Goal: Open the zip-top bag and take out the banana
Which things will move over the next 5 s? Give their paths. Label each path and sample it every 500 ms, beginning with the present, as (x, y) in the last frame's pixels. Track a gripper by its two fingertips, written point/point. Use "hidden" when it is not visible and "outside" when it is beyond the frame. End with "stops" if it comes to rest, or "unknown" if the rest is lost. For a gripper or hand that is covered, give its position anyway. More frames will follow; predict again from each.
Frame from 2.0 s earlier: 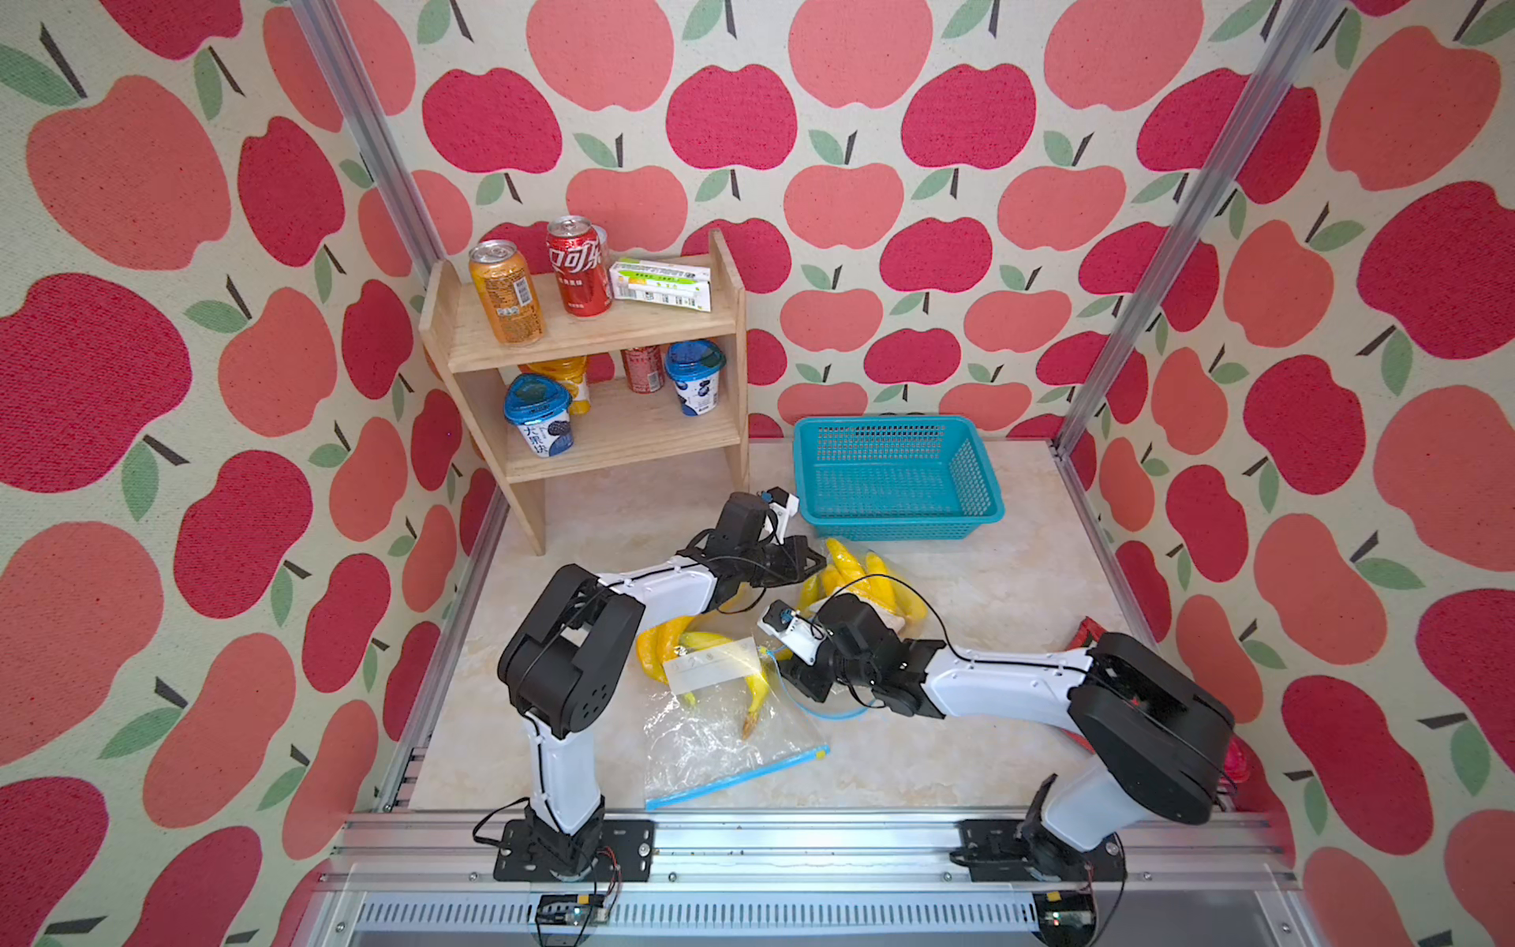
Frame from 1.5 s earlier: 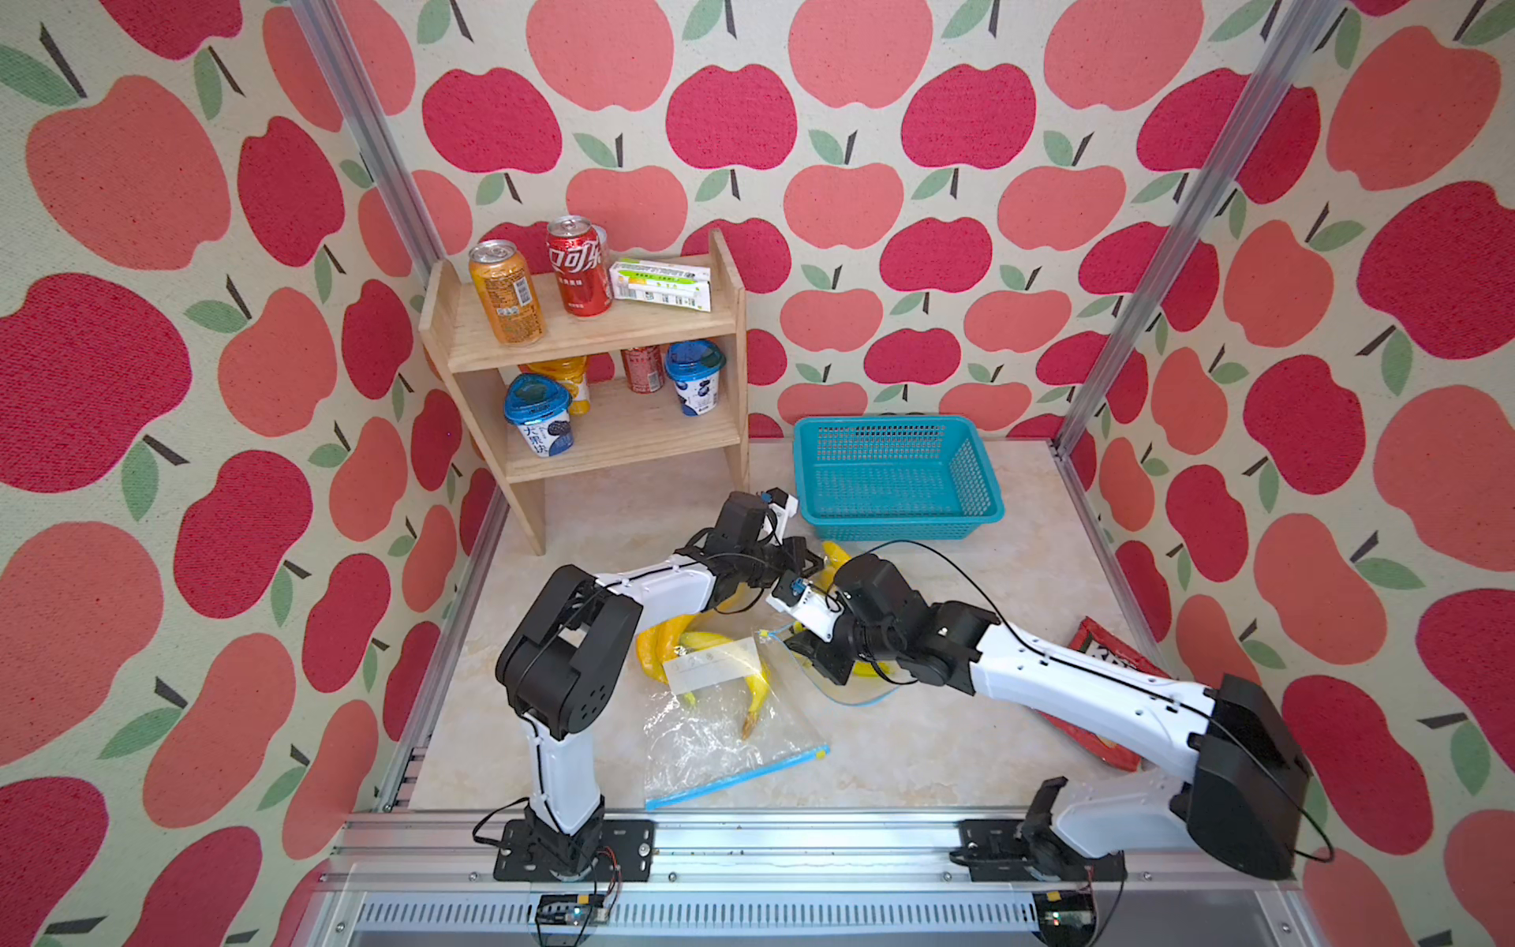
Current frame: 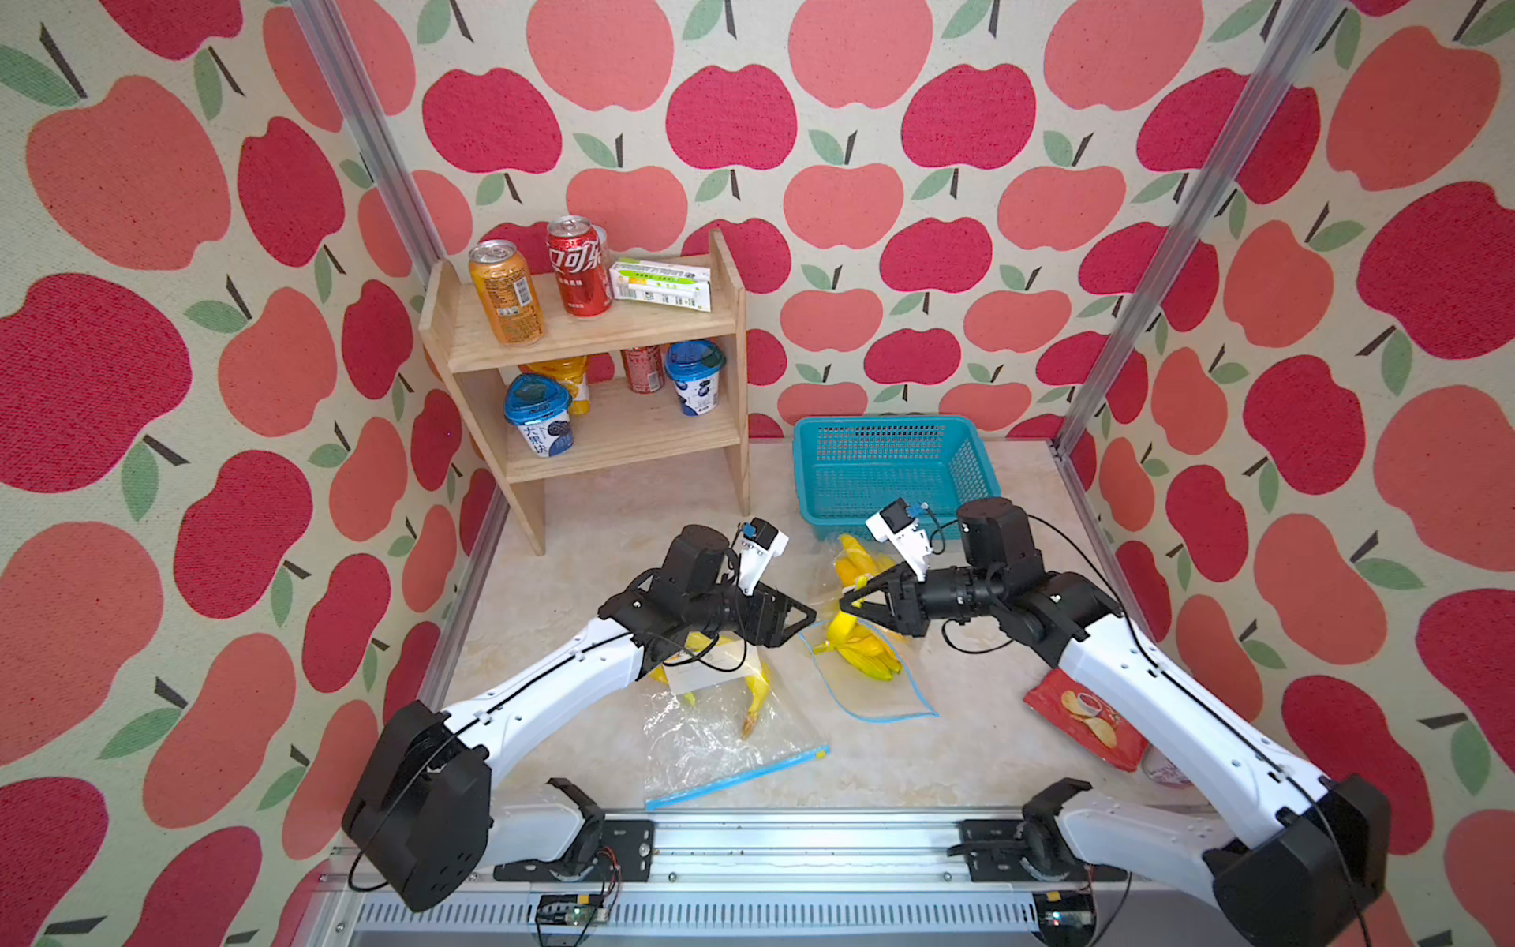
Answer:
yellow banana: (852, 611) (859, 592) (857, 575) (857, 571) (857, 571) (865, 539) (878, 487) (892, 435) (909, 419) (916, 469) (907, 490)
pair of yellow bananas: (864, 639) (864, 632) (858, 625) (855, 623) (855, 623) stops
robot's left gripper: (786, 600)/(815, 617) (787, 601)/(816, 620) (790, 604)/(821, 628) (790, 576)/(816, 602) (809, 564)/(820, 576) (810, 570)/(820, 581) (813, 565)/(815, 566) stops
robot's right gripper: (841, 604)/(845, 600) (863, 572)/(866, 569) (863, 535)/(865, 532) (864, 544)/(866, 542) (864, 545)/(866, 542) (865, 548)/(867, 545) (878, 521)/(879, 519) (906, 394)/(910, 392) (888, 392)/(892, 391) (885, 447)/(888, 446) (864, 461)/(895, 458)

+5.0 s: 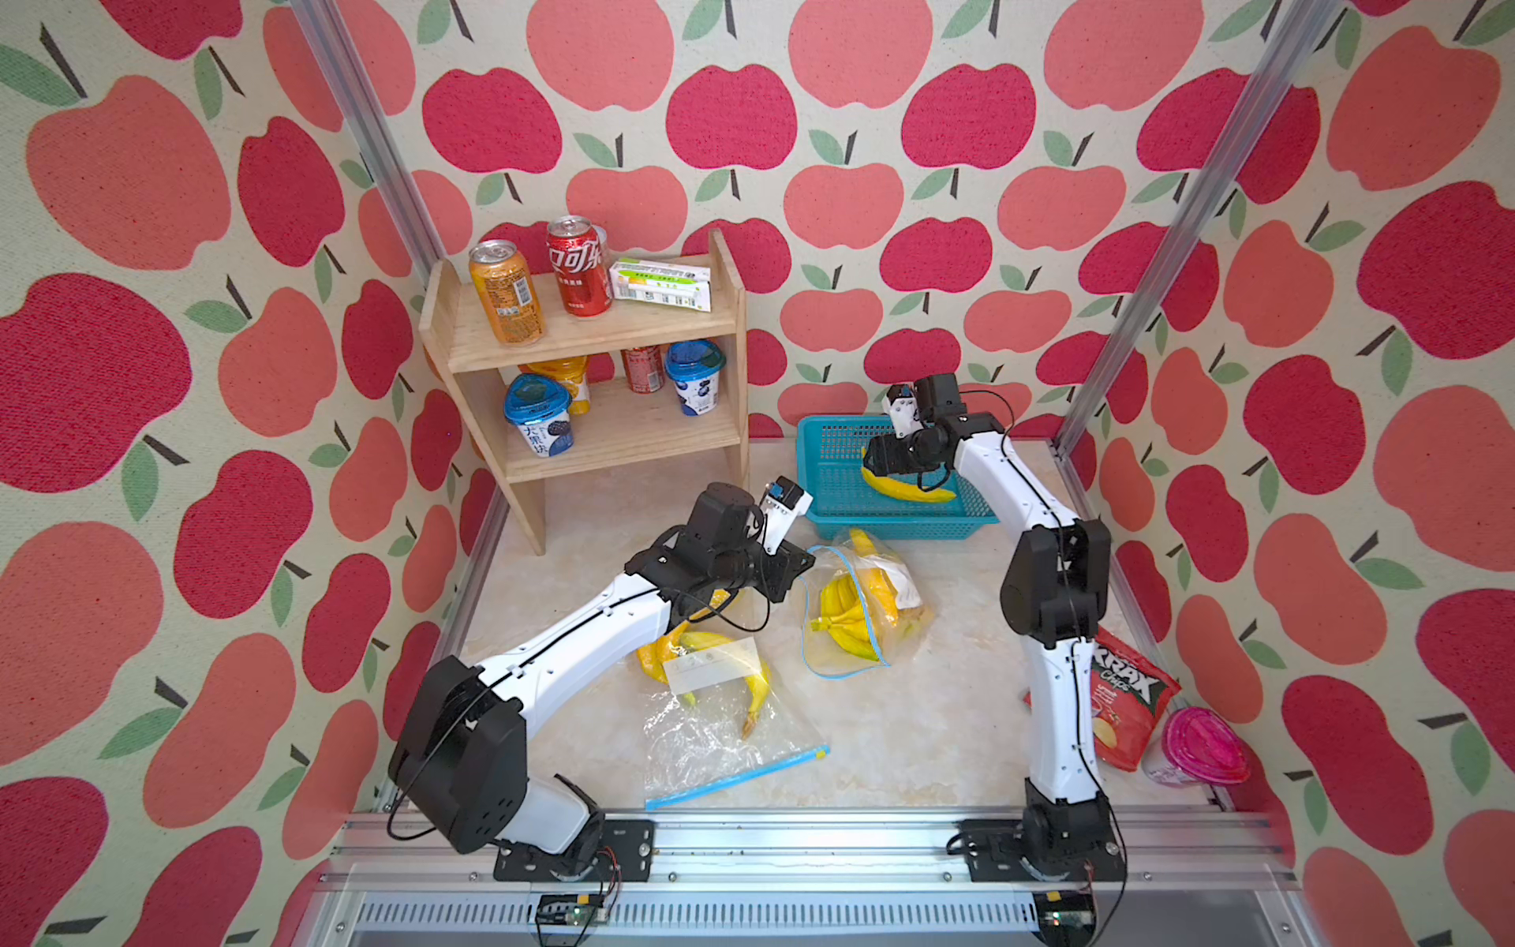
robot's left gripper: (812, 559)/(814, 561) (836, 568)/(838, 569) (852, 576)/(853, 577) (861, 577)/(863, 577) (855, 581)/(856, 582) (858, 585)/(860, 586) stops
robot's right gripper: (864, 461)/(895, 458) (872, 487)/(910, 471) (842, 626)/(869, 600) (841, 664)/(867, 646) (876, 649)/(904, 636) (855, 639)/(886, 629) (864, 620)/(910, 603) (870, 605)/(916, 586) (888, 598)/(935, 590) (886, 593)/(921, 591) (890, 586)/(921, 585)

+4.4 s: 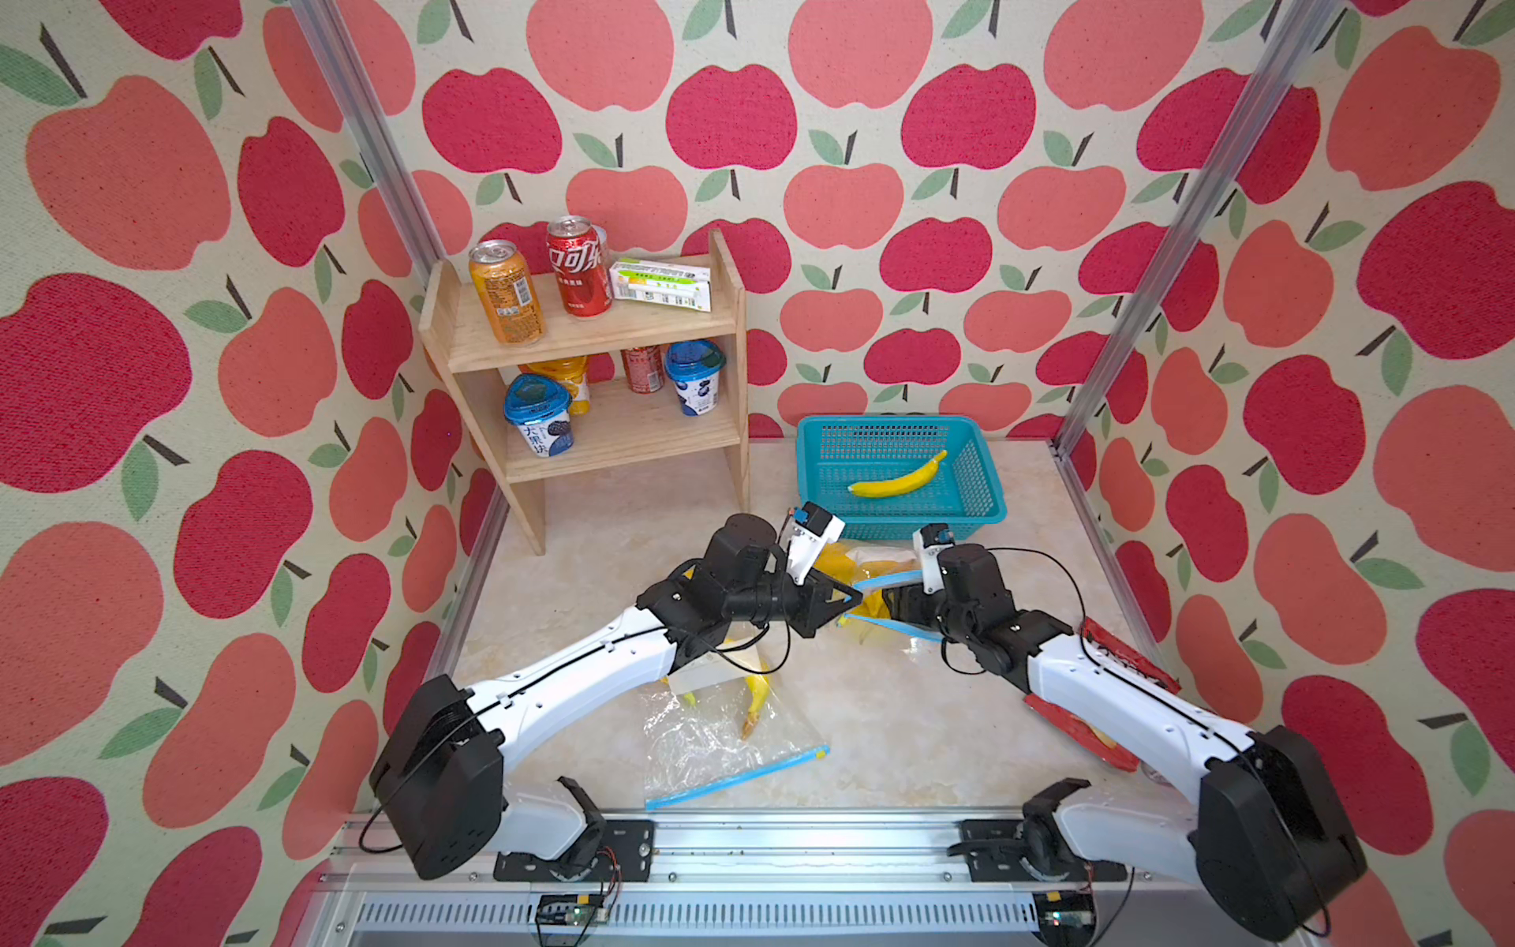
clear zip-top bag of bananas: (871, 587) (868, 585) (864, 584) (859, 584) (855, 585) (849, 583) (845, 581) (842, 574) (839, 566) stops
yellow banana: (871, 568) (866, 567) (861, 565) (856, 563) (855, 562) (847, 557) (839, 558) (835, 553) stops
pair of yellow bananas: (864, 592) (861, 590) (859, 588) (856, 588) (851, 588) (842, 583) (835, 581) (830, 576) (825, 568) stops
robot's left gripper: (859, 595)/(860, 596) (858, 595)/(860, 596) (851, 592)/(852, 593) (845, 587)/(846, 588) (845, 589)/(847, 590) (841, 584)/(842, 585) (834, 578)/(835, 579) stops
robot's right gripper: (885, 593)/(919, 590) (889, 588)/(922, 586) (881, 574)/(909, 574) (883, 588)/(895, 586) (869, 596)/(910, 582) (851, 594)/(888, 571) (852, 594)/(889, 565) (834, 569)/(870, 539) (825, 551)/(860, 520) (815, 527)/(839, 503) (823, 543)/(836, 529)

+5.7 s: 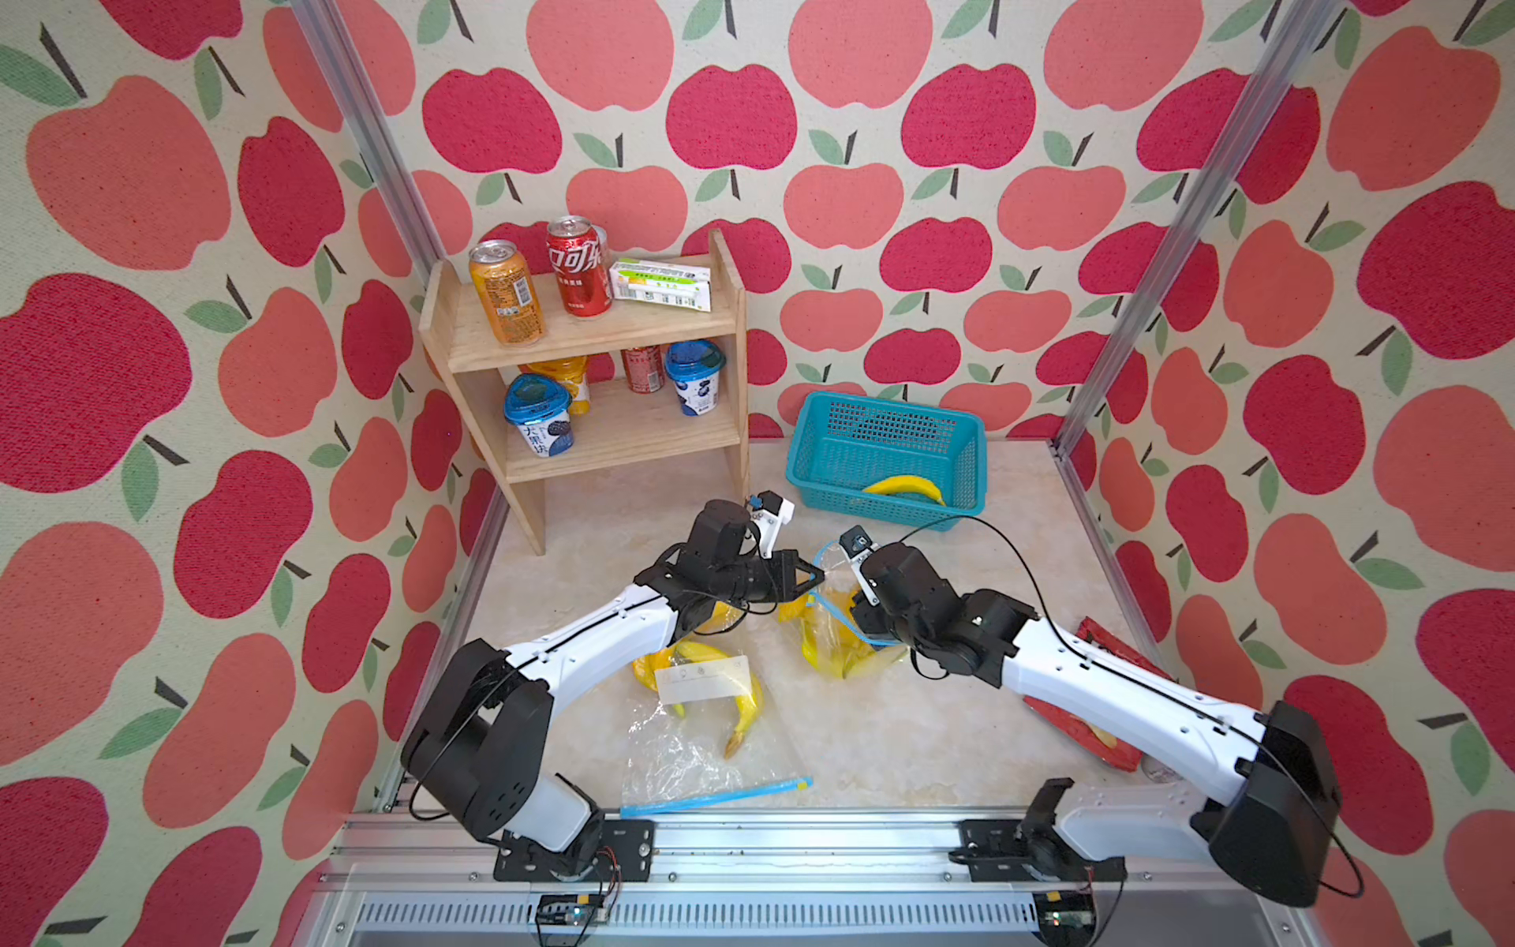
clear zip-top bag of bananas: (838, 616) (857, 623) (867, 611) (872, 601) (878, 598) (882, 593) (882, 589) (876, 580) stops
yellow banana: (838, 611) (851, 609) (858, 589) (863, 573) (867, 567) (870, 562) (870, 560) (864, 553) (863, 547) stops
pair of yellow bananas: (831, 632) (850, 636) (856, 622) (858, 610) (863, 605) (865, 600) (865, 596) (858, 590) stops
robot's left gripper: (821, 575)/(822, 575) (807, 560)/(839, 568) (753, 570)/(785, 570) (774, 565)/(795, 566) (787, 562)/(804, 565) (797, 564)/(806, 565) (804, 558)/(806, 558) (767, 547)/(768, 547) (756, 548)/(764, 548) (773, 546)/(790, 547) (788, 550)/(802, 552)
robot's right gripper: (858, 597)/(874, 586) (876, 606)/(891, 597) (906, 587)/(921, 579) (902, 586)/(916, 577) (910, 579)/(925, 571) (910, 575)/(924, 567) (909, 570)/(923, 563) (900, 555)/(914, 550) (904, 570)/(918, 565) (916, 563)/(931, 558) (914, 559)/(928, 554)

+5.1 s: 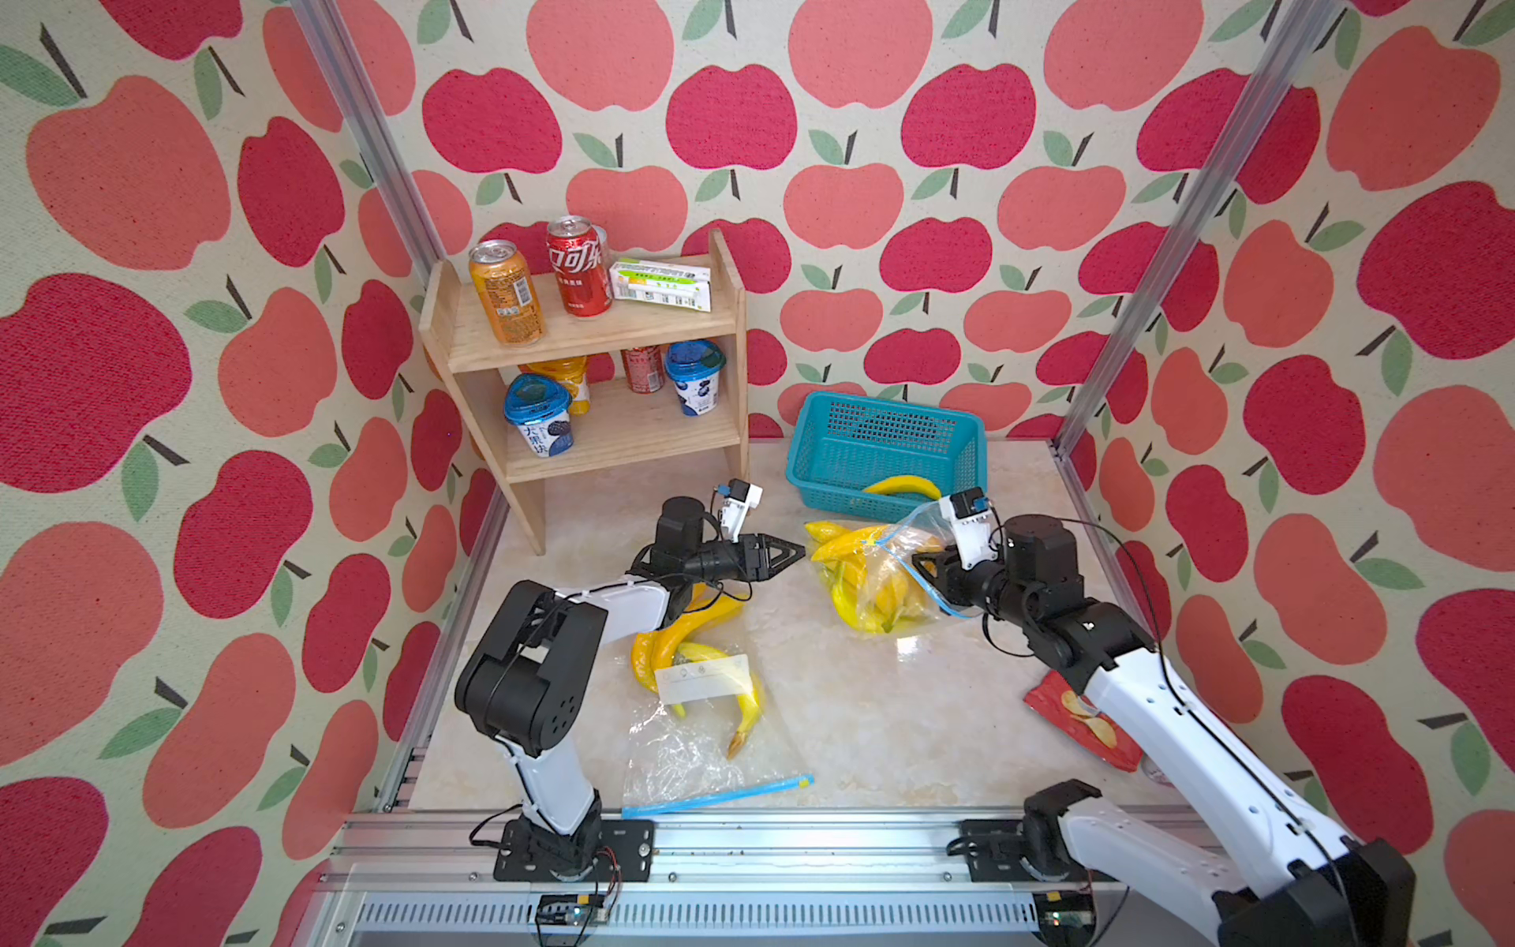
clear zip-top bag of bananas: (883, 573) (883, 573) (879, 573) (861, 555) (815, 591) (805, 607) (810, 614) stops
yellow banana: (874, 545) (874, 545) (869, 547) (868, 536) (884, 529) (907, 473) (900, 442) (904, 450) (911, 465) (920, 476) (926, 481)
pair of yellow bananas: (864, 582) (864, 580) (860, 582) (844, 567) (802, 575) stops
robot's left gripper: (792, 551)/(805, 552) (805, 550)/(806, 550) (798, 553)/(799, 553) (784, 536)/(786, 536) (731, 548)/(732, 548) (737, 551)/(738, 550) (743, 555)/(745, 555) stops
robot's right gripper: (914, 558)/(927, 553) (912, 558)/(926, 554) (906, 562)/(919, 558) (903, 556)/(916, 553) (919, 557)/(932, 553) (946, 491)/(961, 491) (925, 448)/(938, 449) (920, 447)/(932, 449) (931, 489)/(952, 492) (950, 495)/(980, 499) (959, 486)/(992, 490)

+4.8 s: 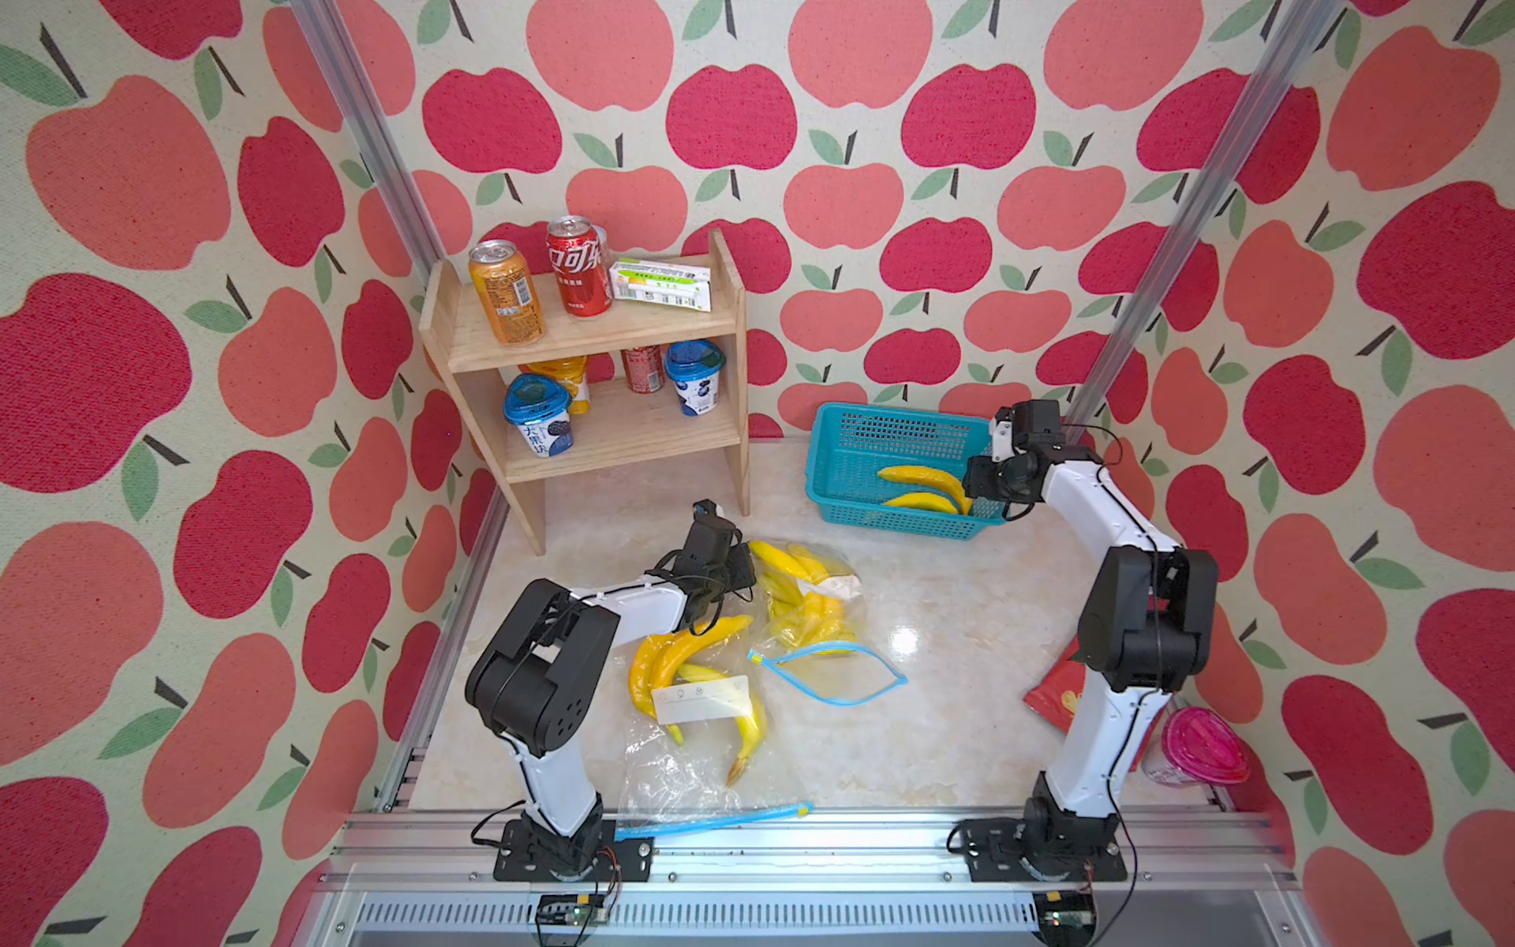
clear zip-top bag of bananas: (817, 618) (817, 618) (817, 619) (817, 621) (819, 623) (819, 618) (821, 618) (824, 617) (836, 610) (835, 593) (839, 583)
pair of yellow bananas: (800, 585) (800, 585) (803, 586) (805, 587) (810, 590) (814, 590) (817, 590) (821, 585) (849, 591) (895, 599) (944, 581)
robot's right gripper: (964, 482)/(996, 486) (894, 515)/(929, 505) (877, 622)/(907, 611) (858, 705)/(884, 703) (841, 668)/(872, 673) (817, 644)/(850, 657) (812, 647)/(842, 661) (820, 652)/(834, 658) (878, 651)/(887, 654) (938, 658)/(947, 660) (1016, 665)/(1026, 666)

